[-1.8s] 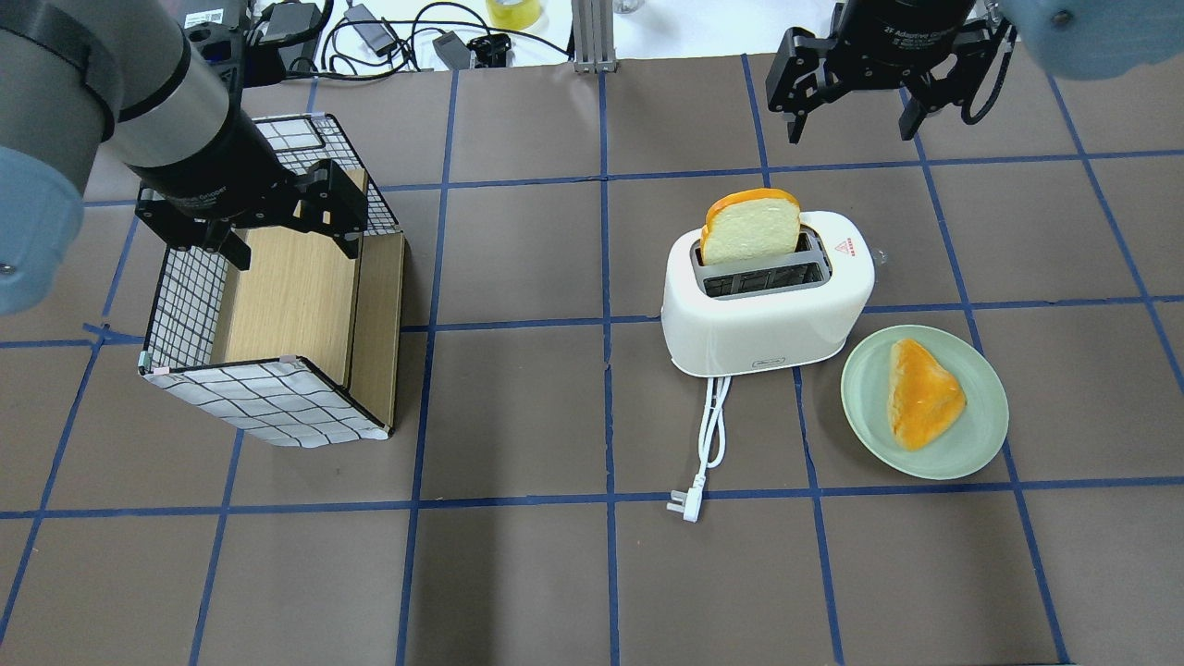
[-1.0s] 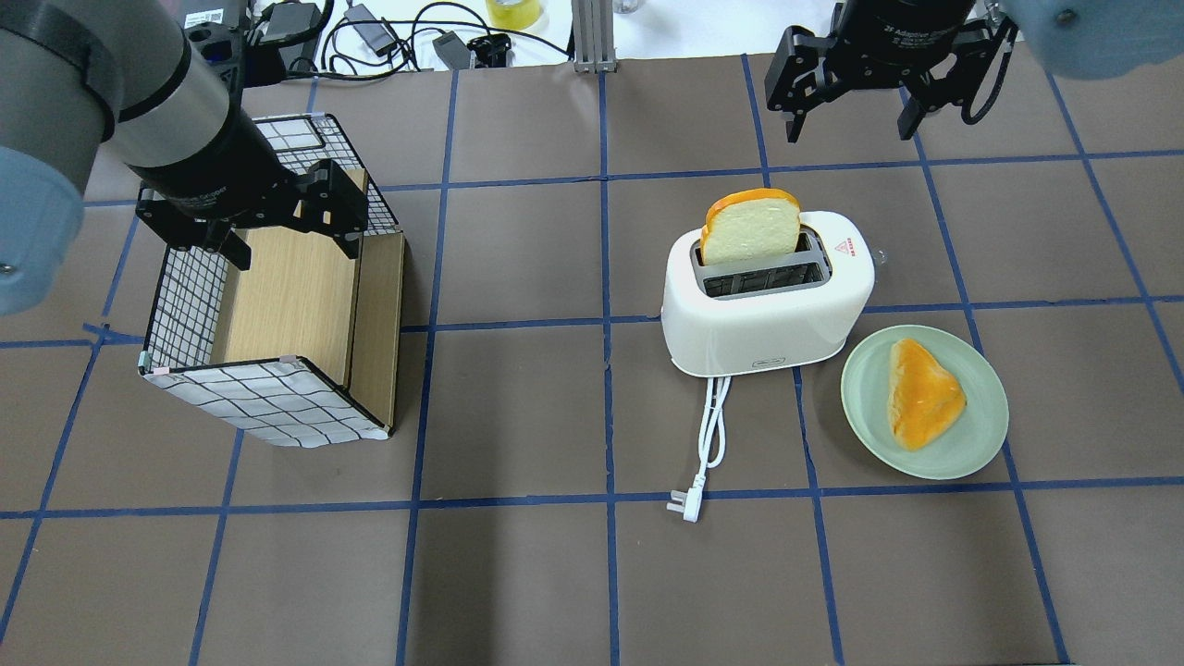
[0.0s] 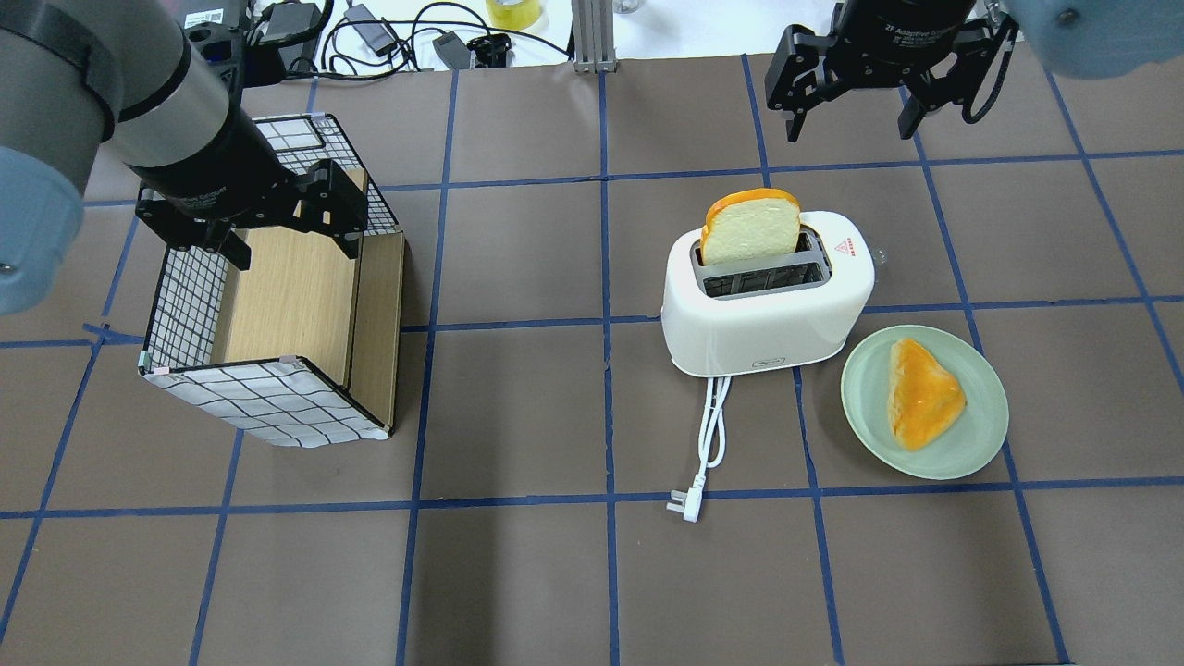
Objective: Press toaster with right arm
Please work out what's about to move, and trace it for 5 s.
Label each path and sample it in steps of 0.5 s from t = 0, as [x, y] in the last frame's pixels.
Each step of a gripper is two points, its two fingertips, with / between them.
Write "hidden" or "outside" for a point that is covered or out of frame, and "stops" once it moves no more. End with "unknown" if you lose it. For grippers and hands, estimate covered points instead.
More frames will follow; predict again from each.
robot's right gripper: [795, 134]/[898, 132] [797, 135]/[897, 133] [832, 142]/[850, 142] [842, 139]/[842, 139] [867, 118]/[867, 118] [939, 106]/[940, 106] [934, 143]/[935, 144] [895, 189]/[895, 189] [883, 218]/[883, 218] [879, 228]/[879, 229] [875, 237]/[875, 238]

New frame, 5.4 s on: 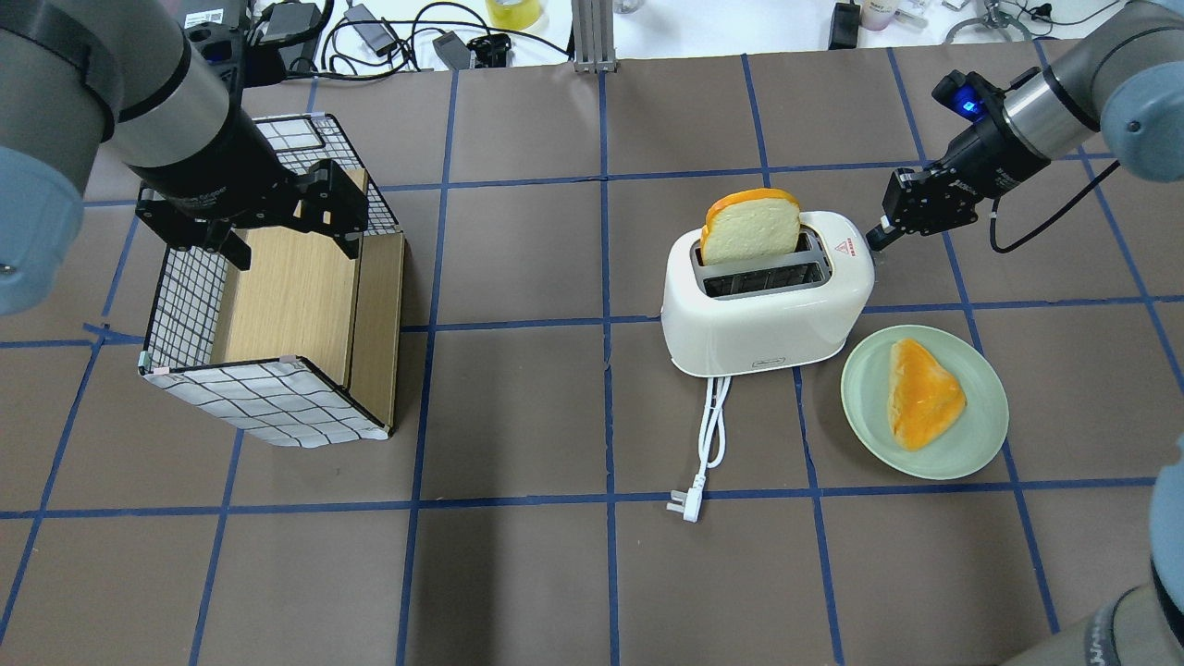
bread slice: [751, 233] [751, 238] [751, 243] [753, 250] [755, 259] [756, 264] [756, 262] [754, 249] [753, 236] [751, 226] [751, 226]
robot's right gripper: [872, 242]/[872, 242] [870, 246]/[870, 246] [868, 250]/[868, 250] [865, 258]/[865, 258] [862, 265]/[862, 265] [860, 271]/[860, 271] [860, 272]/[860, 272] [867, 260]/[867, 260] [884, 246]/[884, 247] [904, 219]/[904, 219] [954, 182]/[954, 182]

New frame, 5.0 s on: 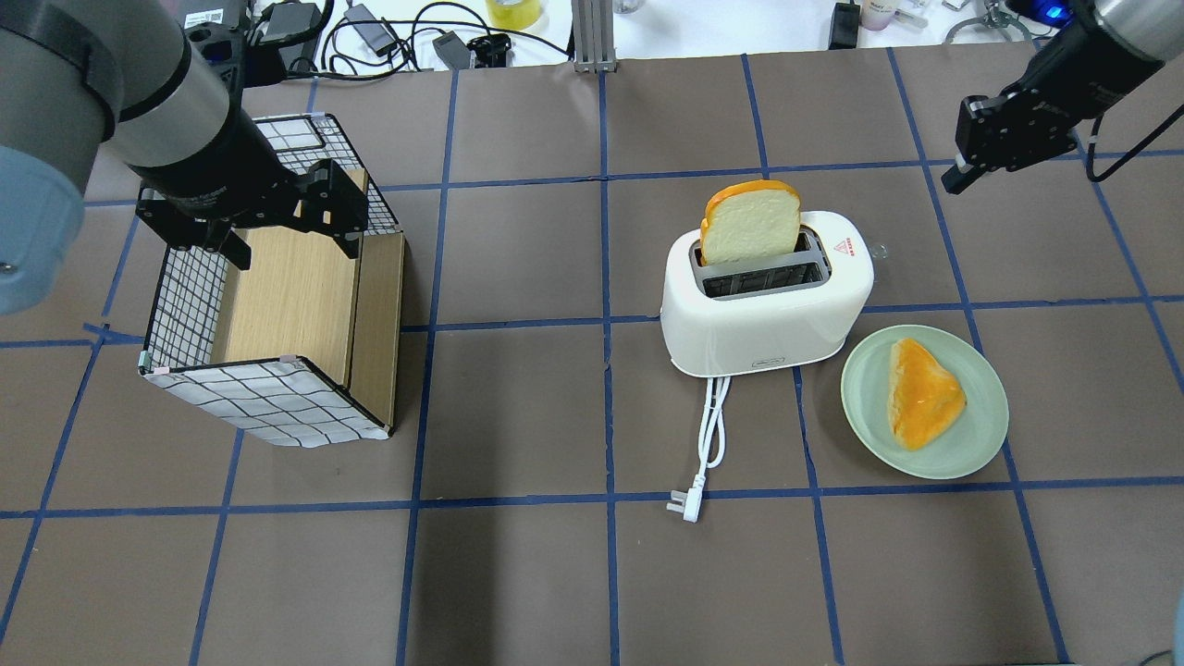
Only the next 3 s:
robot's right gripper: [947, 186]/[947, 186] [997, 142]/[997, 142] [943, 141]/[943, 141] [907, 153]/[907, 153] [888, 145]/[926, 147] [862, 131]/[964, 137] [863, 96]/[965, 100]

